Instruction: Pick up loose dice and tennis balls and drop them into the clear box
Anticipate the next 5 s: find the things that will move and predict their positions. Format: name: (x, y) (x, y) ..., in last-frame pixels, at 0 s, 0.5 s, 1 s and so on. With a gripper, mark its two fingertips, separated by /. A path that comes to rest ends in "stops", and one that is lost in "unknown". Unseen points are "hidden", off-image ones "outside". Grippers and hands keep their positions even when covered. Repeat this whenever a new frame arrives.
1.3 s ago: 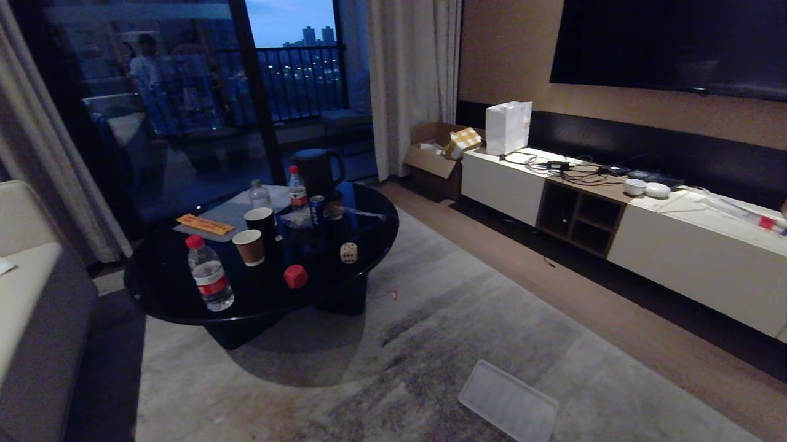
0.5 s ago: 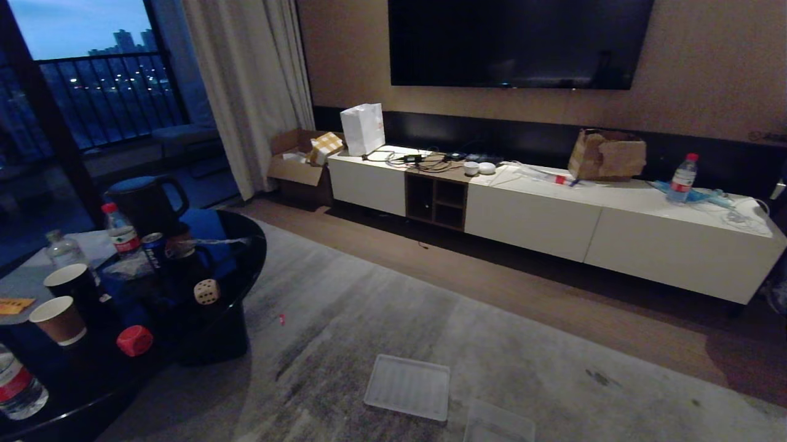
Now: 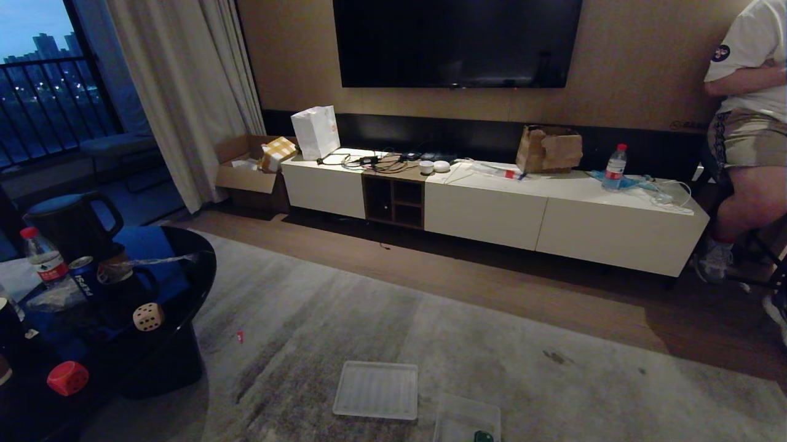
red die: (68, 378) (94, 364) (120, 351) (143, 337) (131, 328) (115, 319) (94, 311) (72, 304) (44, 299) (17, 296) (0, 296)

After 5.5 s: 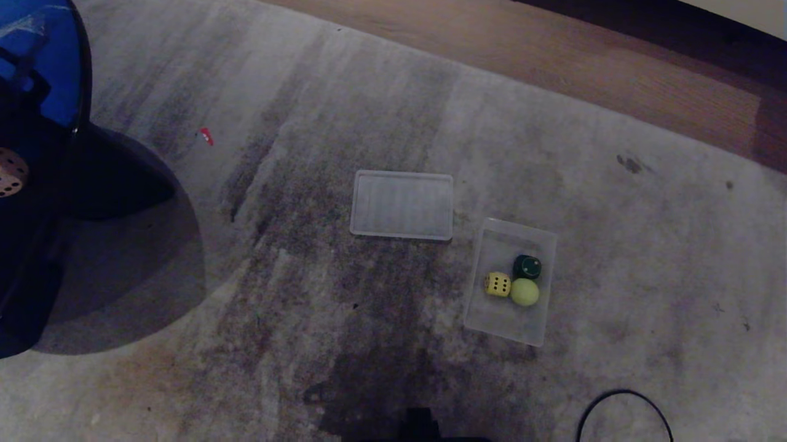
yellow-green tennis ball: hidden hidden hidden hidden (786, 395) (682, 302) (583, 219) (520, 203) stops
right gripper: outside outside outside outside outside outside (568, 212)/(583, 219) (536, 203)/(548, 212) (564, 225)/(573, 230) (688, 334)/(696, 334) (762, 400)/(770, 397)

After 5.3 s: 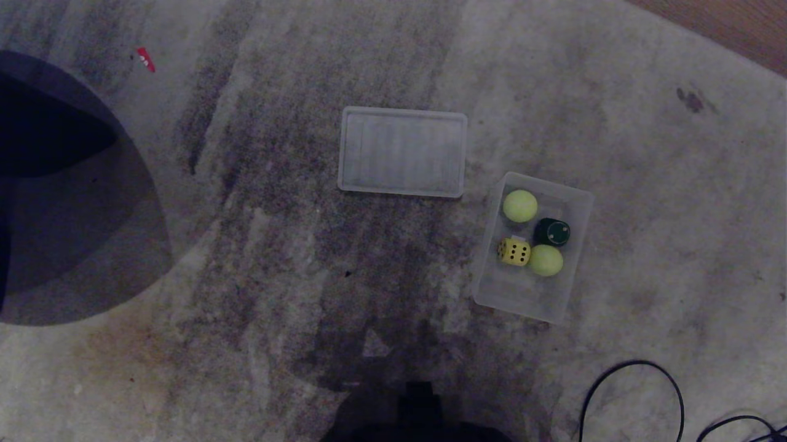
yellow-green tennis ball: (520, 206) (520, 206) (520, 206) (519, 207) (515, 212) (506, 228) (499, 245) (493, 261) (489, 278) (485, 295) (483, 312)
red die: hidden hidden hidden hidden hidden hidden hidden hidden (11, 297) (40, 298) (66, 304)

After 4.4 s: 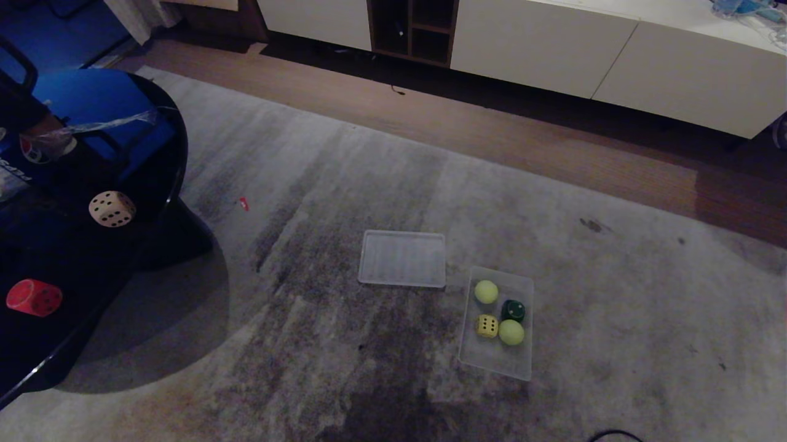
yellow-green tennis ball: (486, 291) (483, 309) (481, 327) (480, 344) (490, 360) (511, 375) (531, 390) (599, 428) hidden hidden hidden
red die: (34, 297) (61, 303) (87, 309) (108, 317) (138, 314) (178, 301) (218, 289) (303, 262) (386, 249) (462, 248) (489, 256)

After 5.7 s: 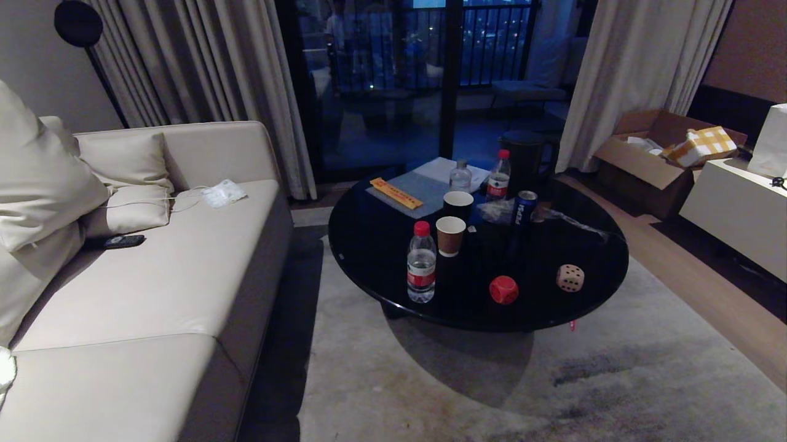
red die: (503, 290) (515, 318) (527, 346) (537, 364) (545, 361) (552, 358) (559, 356) (560, 356) (564, 356) (571, 357) (577, 358)

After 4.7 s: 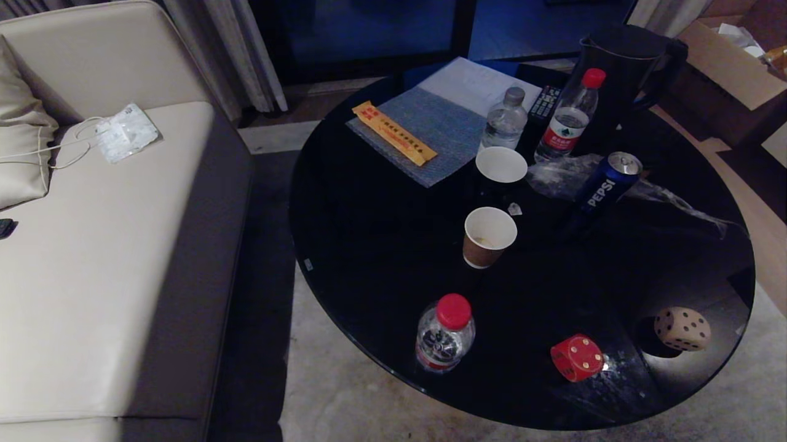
red die: (577, 357) (578, 358) (578, 359) (578, 359) (578, 359) (578, 359) (578, 359) (578, 359) (579, 356) (591, 351) (607, 346)
right gripper: outside outside outside (631, 345)/(625, 339) (606, 355)/(624, 342) (580, 365)/(622, 346) (562, 363)/(609, 339) (552, 358)/(595, 336) (551, 355)/(590, 336) (562, 350)/(600, 331) (577, 341)/(617, 325)

